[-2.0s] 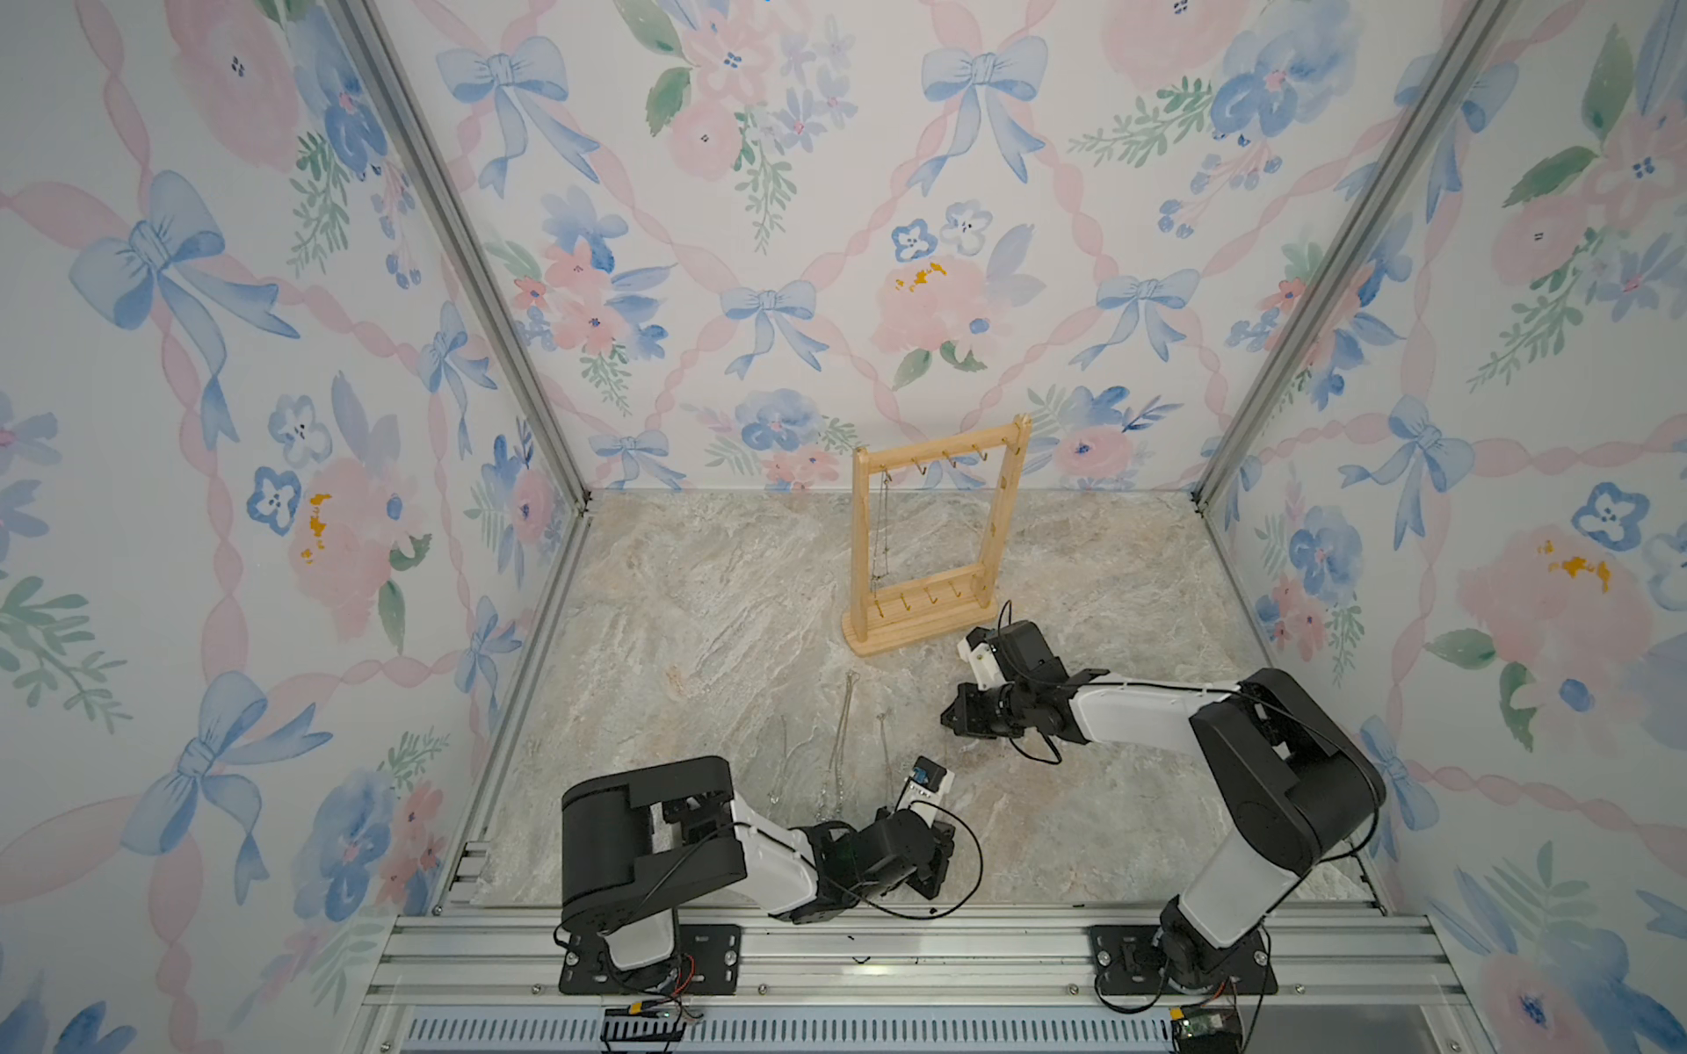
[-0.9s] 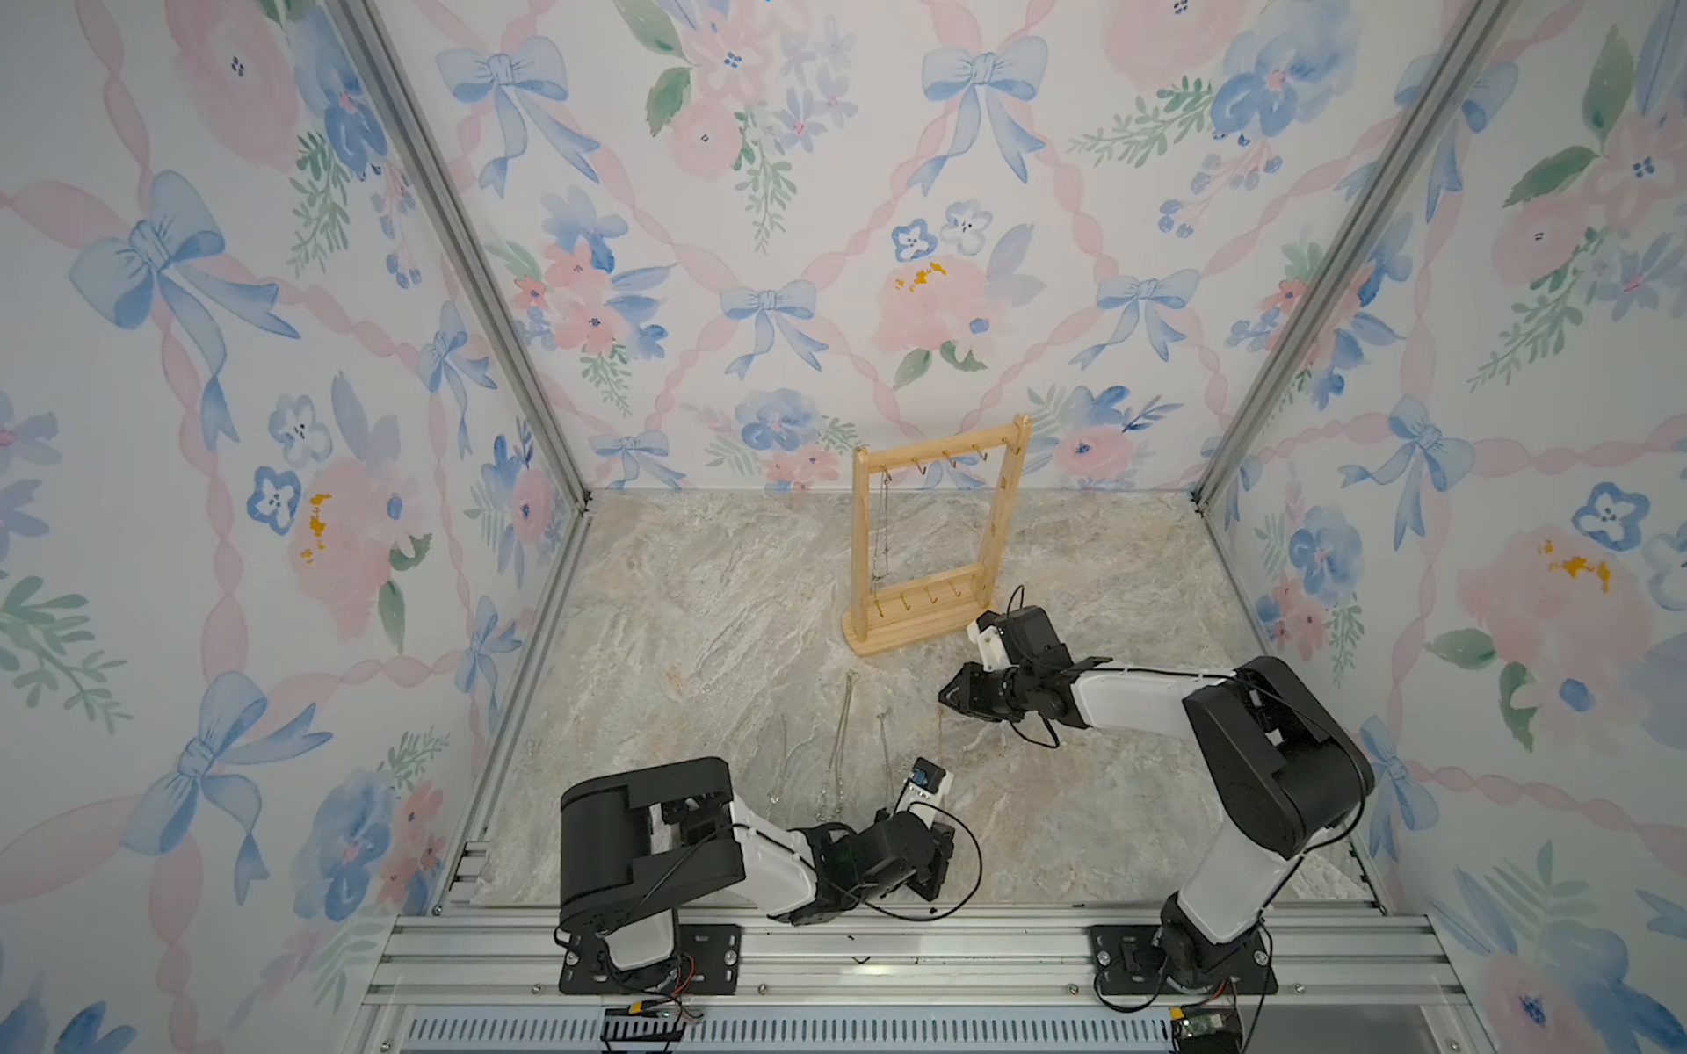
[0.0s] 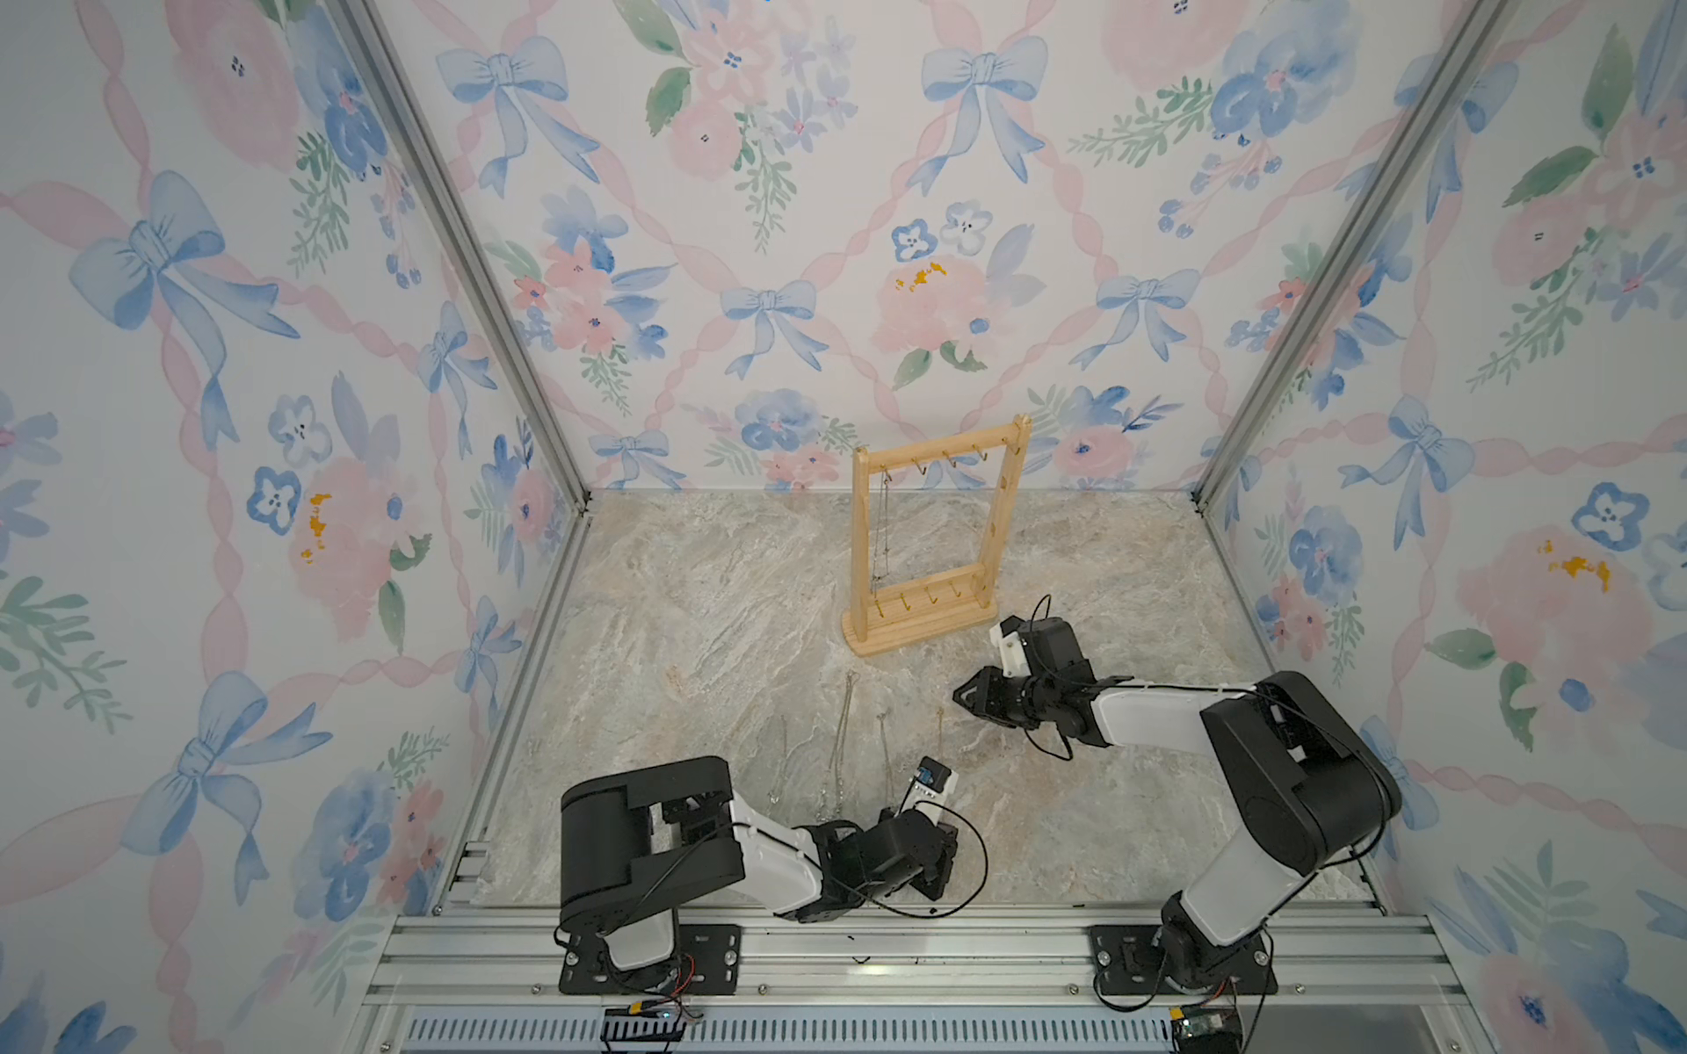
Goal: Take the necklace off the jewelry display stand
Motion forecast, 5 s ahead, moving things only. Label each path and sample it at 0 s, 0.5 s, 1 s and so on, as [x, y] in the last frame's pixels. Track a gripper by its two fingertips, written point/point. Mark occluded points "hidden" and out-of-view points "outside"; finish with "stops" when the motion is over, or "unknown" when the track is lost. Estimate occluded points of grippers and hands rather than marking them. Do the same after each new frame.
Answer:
robot's left gripper: [952, 834]/[956, 836] [947, 833]/[954, 837] [943, 832]/[954, 839] [946, 828]/[959, 836] [946, 828]/[959, 836] [944, 824]/[960, 835] [895, 748]/[937, 772] [825, 693]/[888, 715] [790, 704]/[854, 720] stops
robot's right gripper: [955, 696]/[967, 700] [954, 696]/[966, 701] [953, 697]/[965, 702] [952, 699]/[965, 703] [925, 713]/[932, 713] [929, 717]/[935, 717] [956, 693]/[968, 692] [986, 650]/[1004, 644] [945, 544]/[963, 536] [889, 494]/[903, 489] [876, 487]/[887, 483]

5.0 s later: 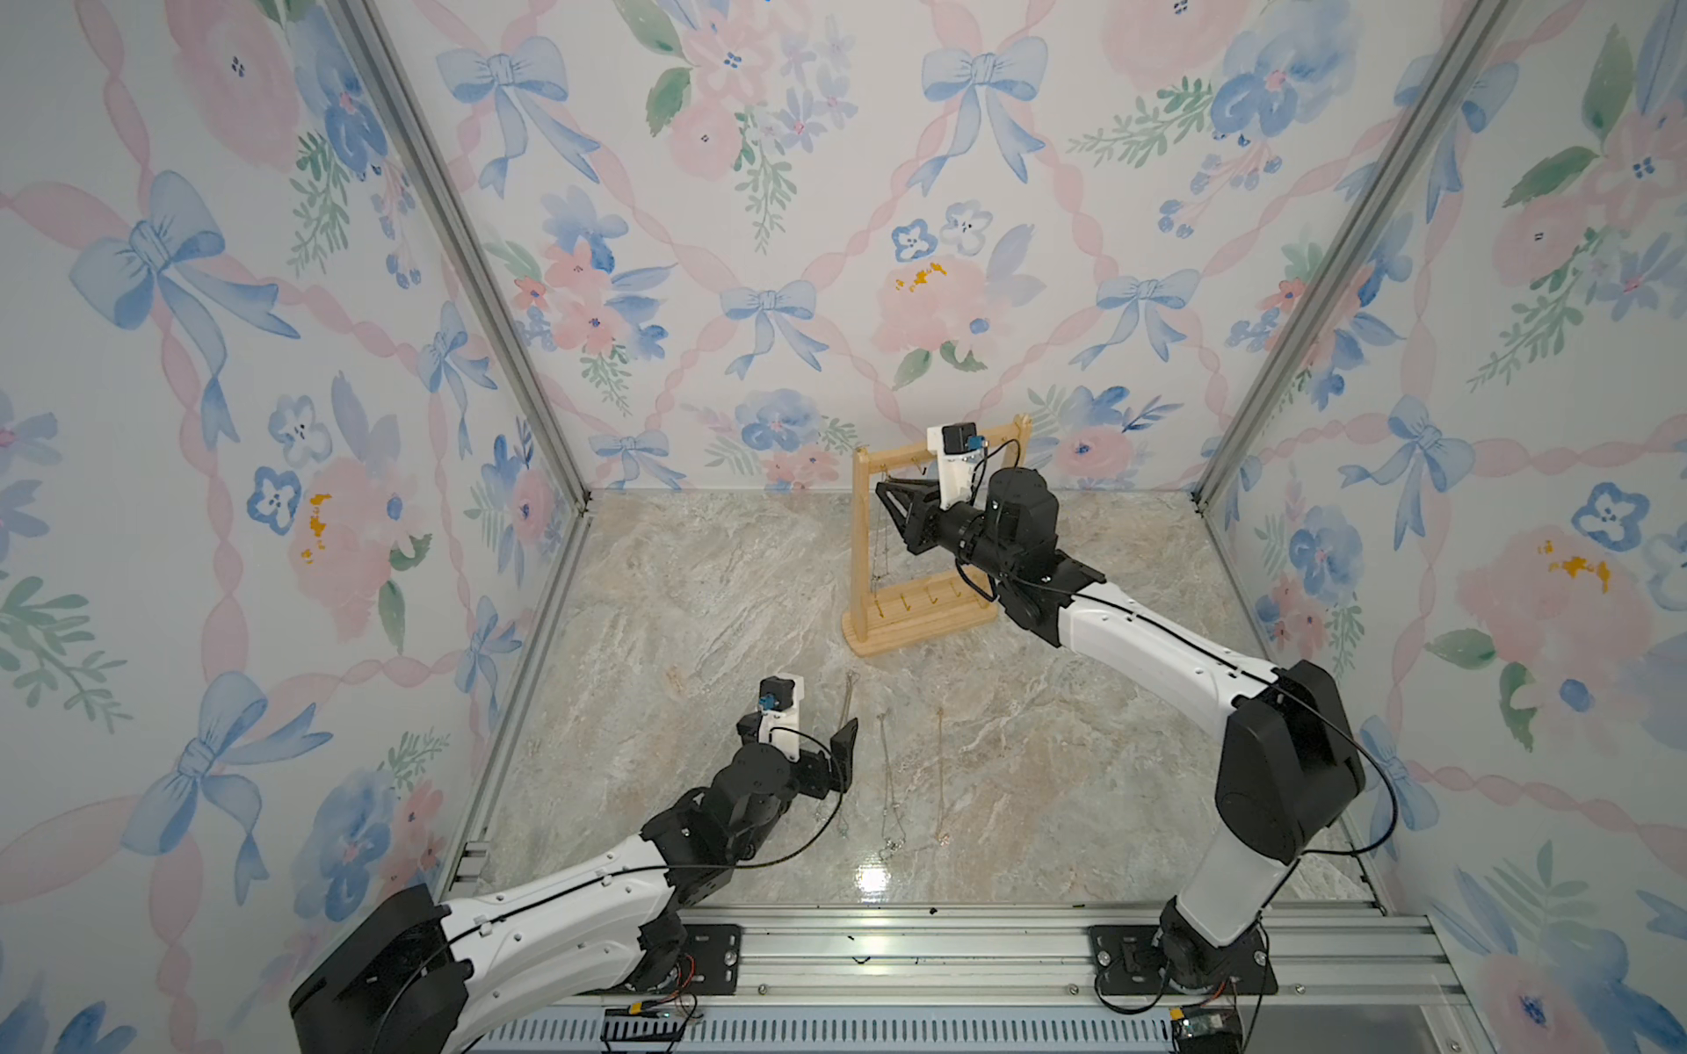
silver pendant necklace: [883, 530] [883, 530] [883, 530] [881, 530] [879, 528] [878, 524] [903, 556] [953, 621] [998, 690] [1017, 733] [1018, 753]
robot's left gripper: [791, 705]/[855, 722] [791, 706]/[855, 723] [792, 707]/[856, 724] [792, 707]/[856, 724] [792, 709]/[856, 725] [792, 709]/[856, 725] [785, 704]/[851, 718] [780, 701]/[845, 716] [825, 711]/[880, 748] [909, 745]/[944, 811] [984, 729]/[1015, 796]
robot's right gripper: [876, 487]/[887, 483] [880, 485]/[881, 485] [881, 485]/[882, 485] [882, 484]/[883, 484] [885, 485]/[886, 484] [880, 469]/[881, 468] [908, 480]/[910, 479] [965, 553]/[966, 552] [1016, 645]/[1017, 644] [1037, 689]/[1038, 688] [1034, 713]/[1035, 711]

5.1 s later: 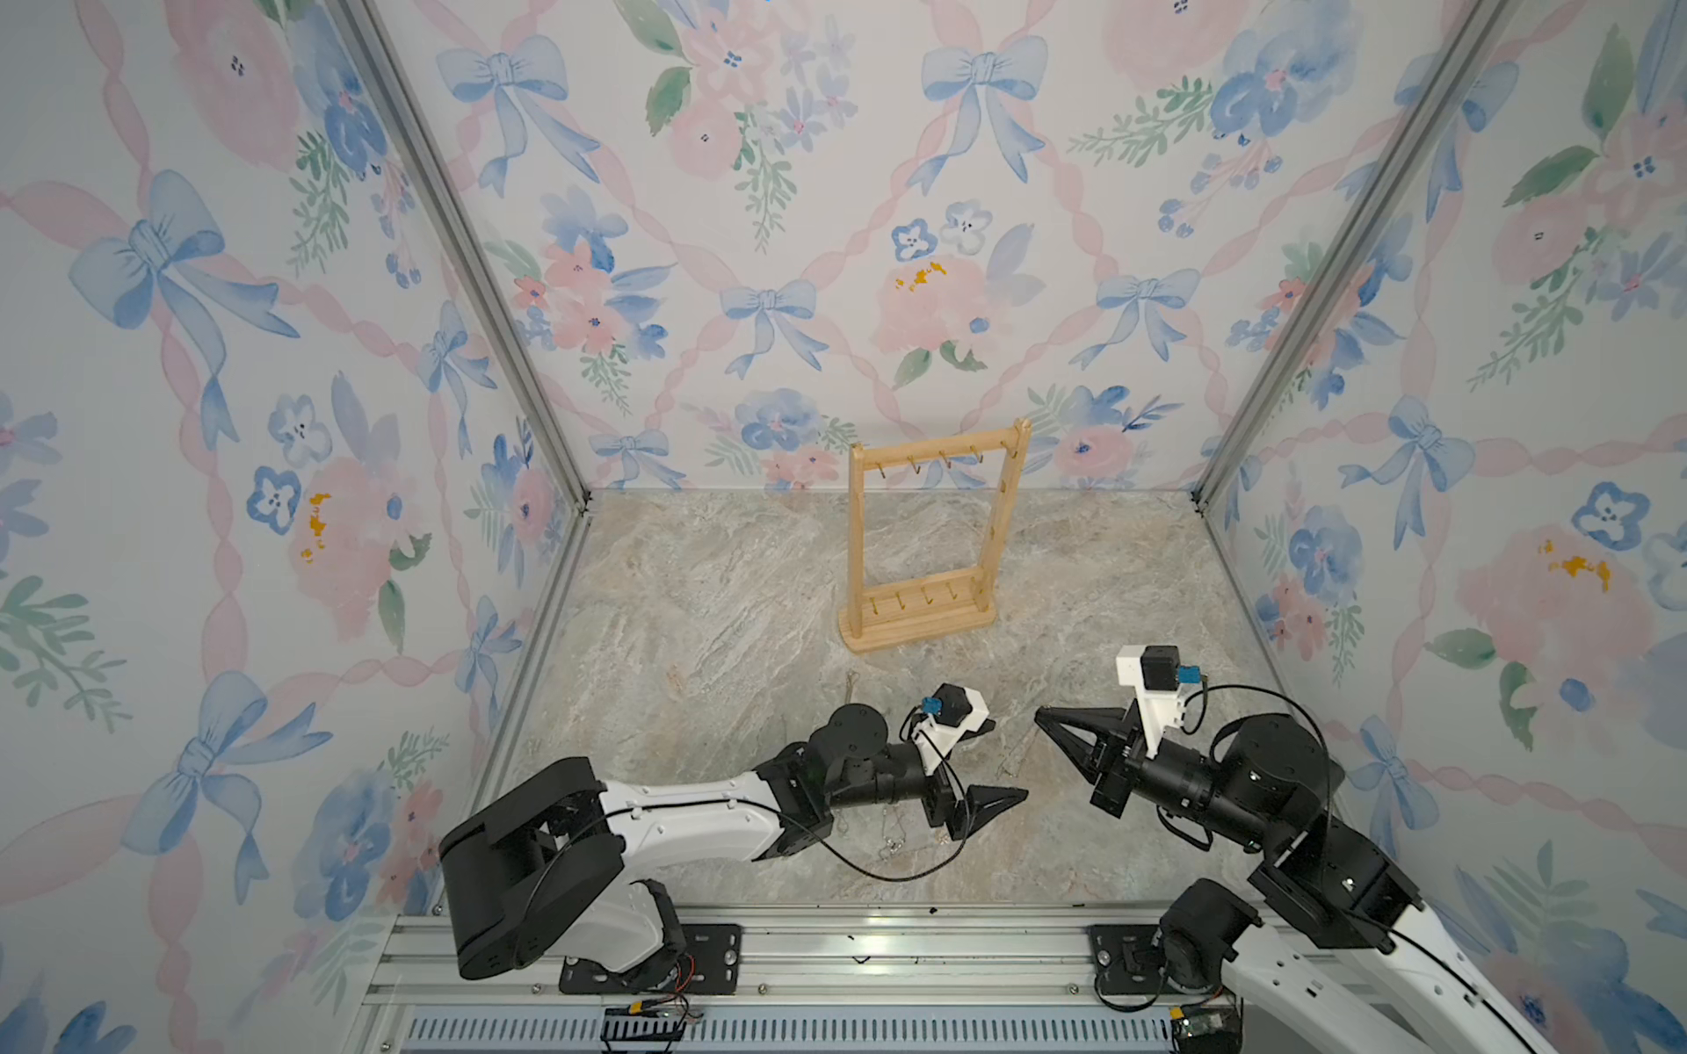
silver pendant necklace: [1017, 756] [1020, 762] [1023, 765] [1026, 770] [1026, 790] [1014, 804] [1002, 799] stops
robot's left gripper: [995, 728]/[1025, 796] [1030, 744]/[1049, 795] [1038, 771]/[1047, 795] [1049, 795]/[1050, 797] [1045, 822]/[1047, 824] [1031, 849]/[1032, 851] [1010, 817]/[1011, 819] [1006, 807]/[1008, 809] [1000, 803]/[1005, 807] stops
robot's right gripper: [1034, 715]/[1035, 714] [1036, 722]/[1036, 721] [1039, 726]/[1039, 725] [1040, 731]/[1041, 729] [1042, 752]/[1043, 751] [1027, 766]/[1028, 766] [1025, 748]/[1026, 748] [1004, 738]/[1005, 738] stops

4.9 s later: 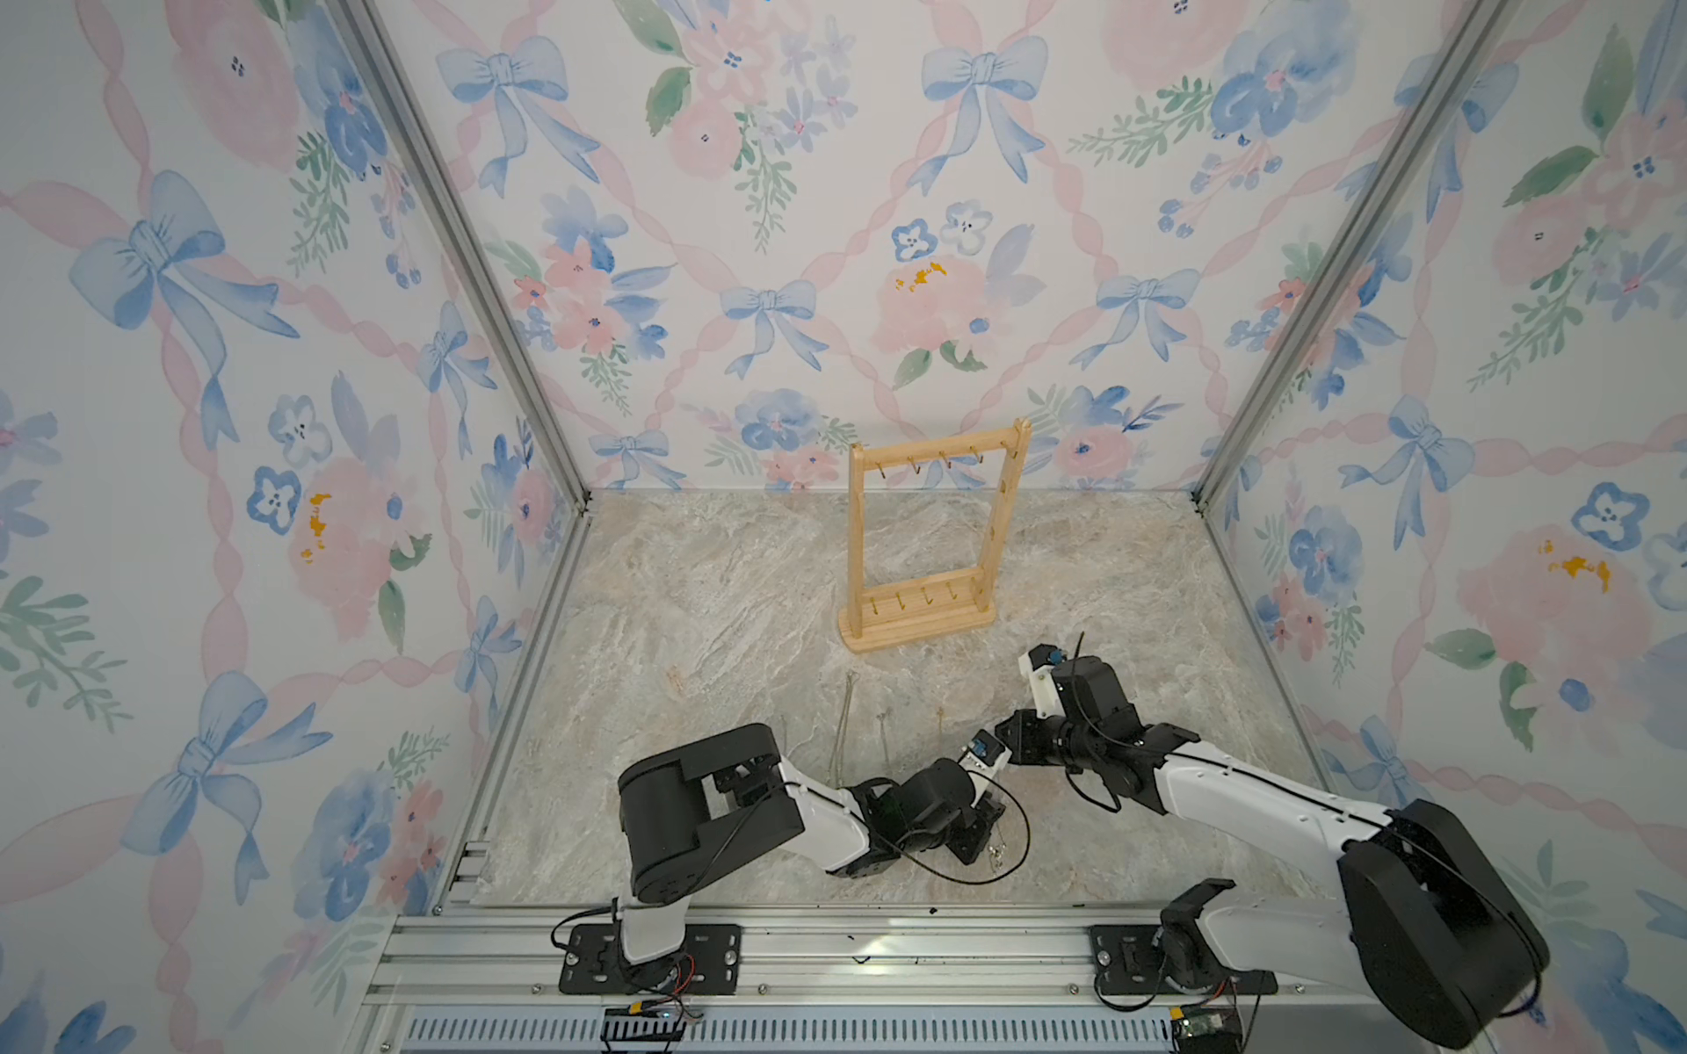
robot's left gripper: [991, 799]/[1004, 811] [1011, 808]/[1013, 811] [996, 838]/[997, 839] [996, 838]/[997, 840] [992, 840]/[993, 841] [991, 843]/[992, 844] [990, 843]/[991, 844] [989, 844]/[991, 845] [991, 839]/[995, 843] [988, 828]/[994, 835] [983, 755]/[1010, 782]
robot's right gripper: [997, 731]/[998, 731] [992, 723]/[994, 723] [989, 719]/[990, 719] [986, 716]/[988, 716] [982, 721]/[984, 721] [976, 712]/[983, 714] [973, 705]/[984, 708] [975, 694]/[988, 698] [975, 691]/[990, 695] [986, 684]/[1003, 689] [1063, 664]/[1086, 671]

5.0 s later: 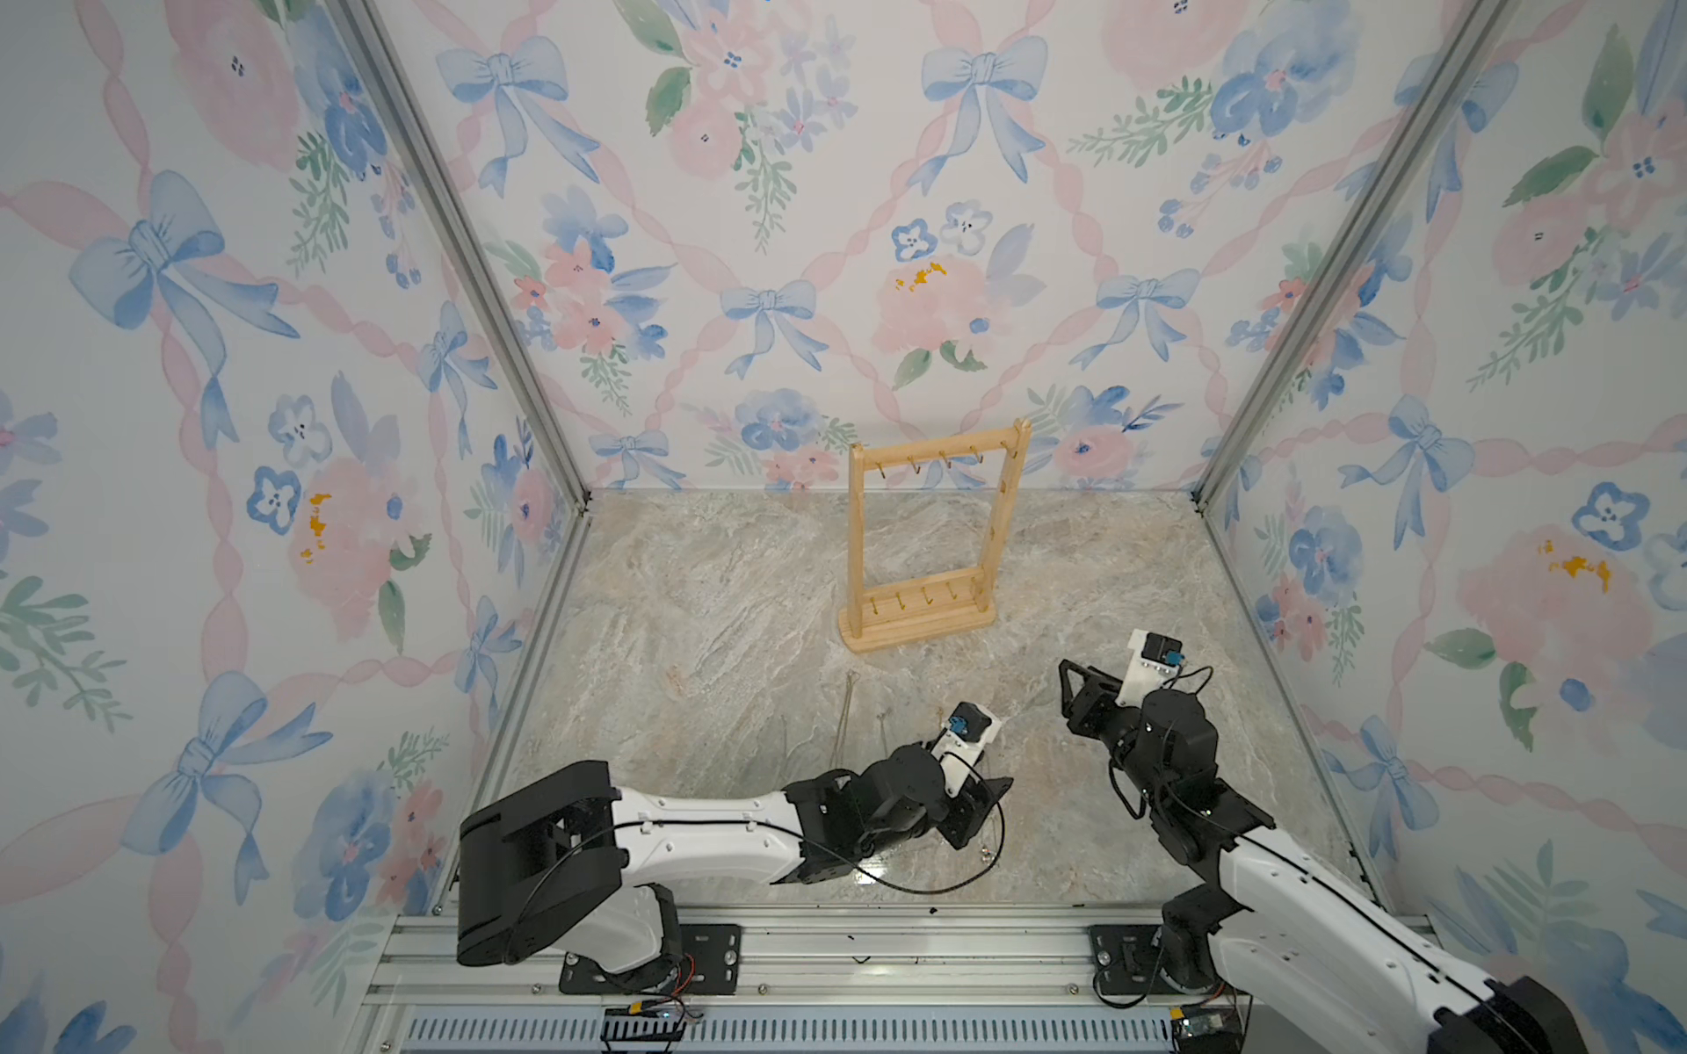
robot's left gripper: [983, 755]/[1010, 782] [866, 637]/[934, 669] [755, 607]/[827, 603] [678, 574]/[745, 557] [642, 586]/[712, 573] [628, 579]/[694, 567] [619, 601]/[683, 589] [645, 619]/[708, 610] [663, 638]/[727, 637] stops
robot's right gripper: [1063, 664]/[1086, 671] [1131, 660]/[1163, 677] [1123, 666]/[1170, 686] [1097, 665]/[1169, 684] [1081, 655]/[1155, 667] [1128, 600]/[1201, 613] [1089, 611]/[1157, 607] [1073, 638]/[1138, 633] [1072, 646]/[1137, 642] [1090, 618]/[1154, 620] [1080, 627]/[1143, 627]

